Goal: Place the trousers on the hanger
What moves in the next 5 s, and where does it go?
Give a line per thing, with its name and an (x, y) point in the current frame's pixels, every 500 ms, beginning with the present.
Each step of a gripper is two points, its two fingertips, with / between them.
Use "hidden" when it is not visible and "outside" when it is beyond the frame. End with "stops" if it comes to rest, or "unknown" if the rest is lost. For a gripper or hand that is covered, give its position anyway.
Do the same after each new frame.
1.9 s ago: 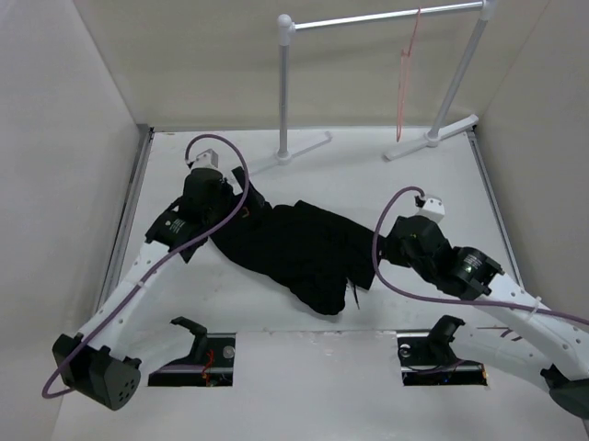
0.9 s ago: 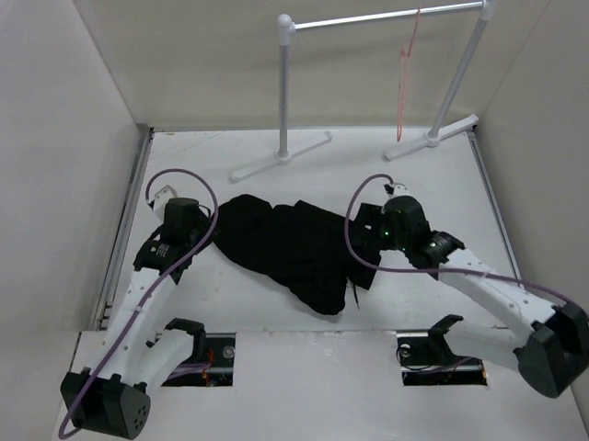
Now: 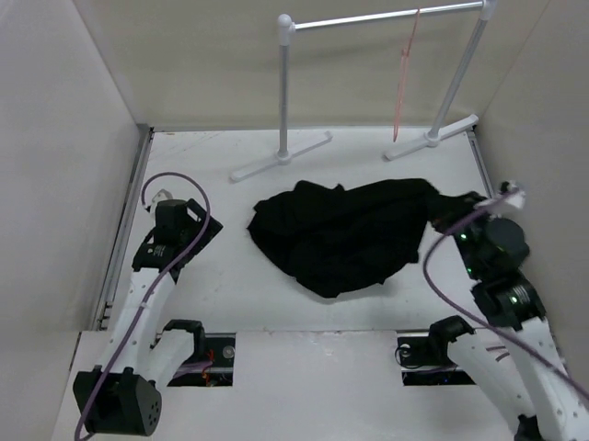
black trousers: (342, 232) (386, 245) (392, 246) (357, 249) (312, 264) (322, 268) (322, 268) (322, 268) (322, 268) (323, 251) (334, 226)
robot's left gripper: (200, 243)/(219, 224) (273, 231)/(295, 220) (309, 220)/(310, 219) (158, 128)/(160, 126) (160, 230)/(182, 216) (140, 235)/(157, 216) (147, 234)/(161, 218) (137, 222)/(144, 210) (140, 229)/(141, 227) (114, 182)/(115, 180) (138, 166)/(139, 164)
robot's right gripper: (426, 192)/(427, 193) (470, 220)/(471, 220) (452, 217)/(453, 217) (492, 184)/(492, 184) (427, 236)/(428, 236) (446, 242)/(447, 243) (430, 244)/(431, 244) (424, 243)/(425, 244) (424, 244)/(425, 244) (455, 219)/(456, 220) (469, 185)/(470, 185)

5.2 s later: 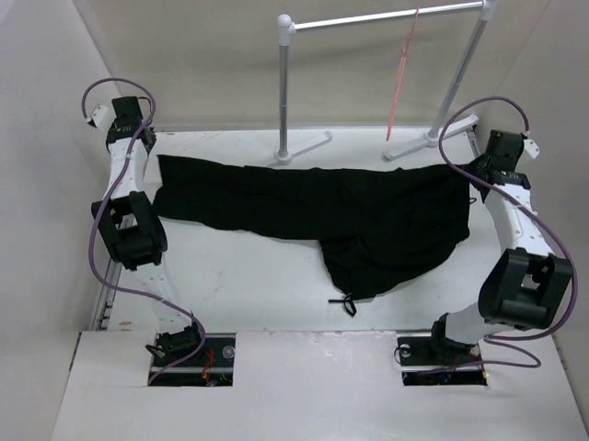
black trousers: (342, 213) (348, 211) (348, 211) (335, 207) (322, 212) (316, 223) (309, 221) (292, 213) (282, 216) stops
robot's left gripper: (142, 154)/(146, 149) (243, 204)/(249, 199) (320, 264)/(335, 259) (317, 231)/(318, 231) (293, 216)/(310, 210) (206, 283)/(224, 268) (216, 248)/(218, 247) (169, 259)/(176, 256) (171, 245)/(191, 233) (187, 189)/(199, 177) (185, 201)/(193, 191)
robot's right gripper: (472, 172)/(472, 172) (456, 157)/(457, 157) (460, 165)/(460, 165) (457, 163)/(458, 164) (448, 167)/(449, 167) (450, 163)/(451, 164) (448, 175)/(448, 175) (447, 181)/(447, 181) (440, 179)/(449, 189) (421, 241)/(431, 254) (418, 241)/(418, 241)

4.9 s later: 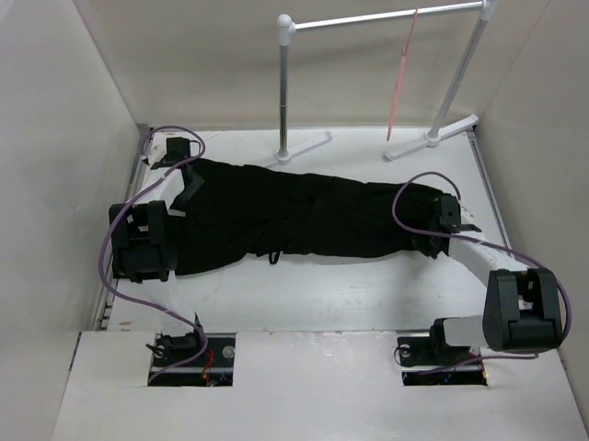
black trousers: (282, 216) (280, 218) (290, 227) (291, 228) (297, 228) (308, 224) (309, 222) (305, 223) stops
robot's left gripper: (186, 199)/(195, 190) (171, 205)/(178, 196) (172, 190)/(179, 181) (302, 232)/(317, 230) (336, 267)/(354, 272) (337, 267)/(358, 271) (222, 194)/(237, 181) (186, 198)/(195, 184) (161, 188)/(168, 173) (161, 207)/(171, 186) (153, 296)/(156, 278)
robot's right gripper: (416, 246)/(417, 247) (445, 226)/(446, 227) (440, 238)/(454, 254) (452, 242)/(462, 257) (470, 208)/(470, 208) (455, 171)/(467, 190) (442, 234)/(453, 251) (442, 242)/(442, 242) (456, 262)/(456, 262) (437, 245)/(449, 265) (402, 254)/(405, 256)

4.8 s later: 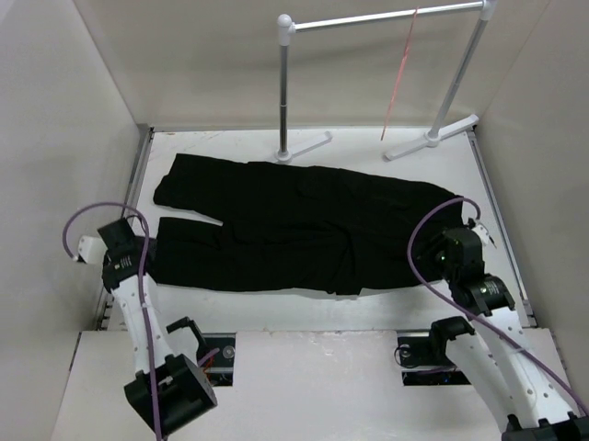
black trousers: (304, 227) (304, 227) (304, 227) (304, 227) (304, 227) (302, 227) (299, 226) (296, 211) (297, 195) (305, 192) (307, 192)
robot's left gripper: (144, 267)/(148, 248) (150, 301)/(152, 284) (144, 275)/(145, 269) (142, 248)/(143, 246) (140, 240)/(140, 238) (137, 244)/(137, 242) (95, 225)/(95, 223) (103, 175)/(104, 174) (135, 151)/(136, 150) (134, 138)/(146, 123) (154, 210)/(162, 188)
robot's right gripper: (412, 247)/(419, 254) (394, 255)/(401, 260) (391, 257)/(399, 263) (434, 252)/(442, 265) (448, 265)/(455, 279) (448, 258)/(448, 258) (444, 259)/(444, 259) (455, 235)/(455, 235) (453, 188)/(453, 188) (447, 170)/(460, 187) (425, 205)/(428, 208)

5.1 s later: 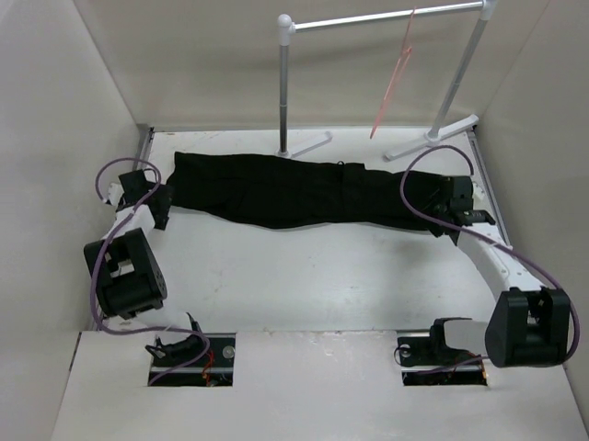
black trousers: (307, 192) (307, 192) (307, 192) (306, 207) (300, 223) (300, 224) (300, 224) (300, 224) (300, 224) (310, 226) (330, 229)
robot's left gripper: (167, 215)/(172, 194) (174, 202)/(175, 194) (172, 198)/(172, 196) (156, 220)/(157, 218) (139, 246)/(140, 242) (141, 234)/(141, 232) (142, 227)/(147, 209) (227, 208)/(239, 194) (233, 217)/(245, 205) (226, 216)/(238, 204) (204, 211)/(217, 198)
robot's right gripper: (416, 213)/(425, 222) (421, 224)/(433, 242) (440, 220)/(444, 230) (446, 233)/(446, 233) (447, 235)/(447, 235) (449, 236)/(449, 236) (446, 192)/(459, 218) (460, 228)/(468, 254) (455, 221)/(463, 247) (461, 227)/(461, 229) (492, 193)/(493, 195)

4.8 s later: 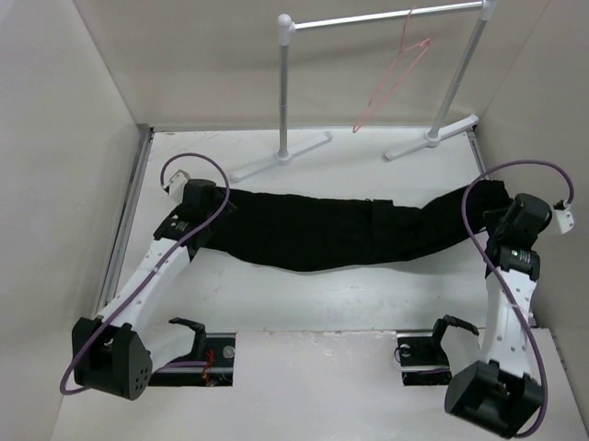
black trousers: (335, 230) (322, 228) (300, 228) (253, 232) (236, 233) (236, 233) (236, 233) (236, 233) (229, 232) (213, 240) (202, 248)
robot's left gripper: (217, 219)/(230, 206) (182, 206)/(195, 189) (163, 211)/(175, 193) (142, 219)/(151, 198) (128, 232)/(137, 210) (159, 239)/(170, 223) (170, 237)/(178, 224) (178, 229)/(179, 227) (163, 190)/(164, 189) (99, 233)/(100, 232) (89, 266)/(97, 245)
robot's right gripper: (494, 210)/(494, 211) (445, 170)/(446, 171) (286, 170)/(288, 170) (208, 189)/(211, 189) (202, 214)/(221, 211) (328, 186)/(330, 185) (308, 269)/(328, 255) (312, 265)/(333, 258) (308, 260)/(329, 255) (296, 258)/(321, 254) (267, 246)/(289, 249)

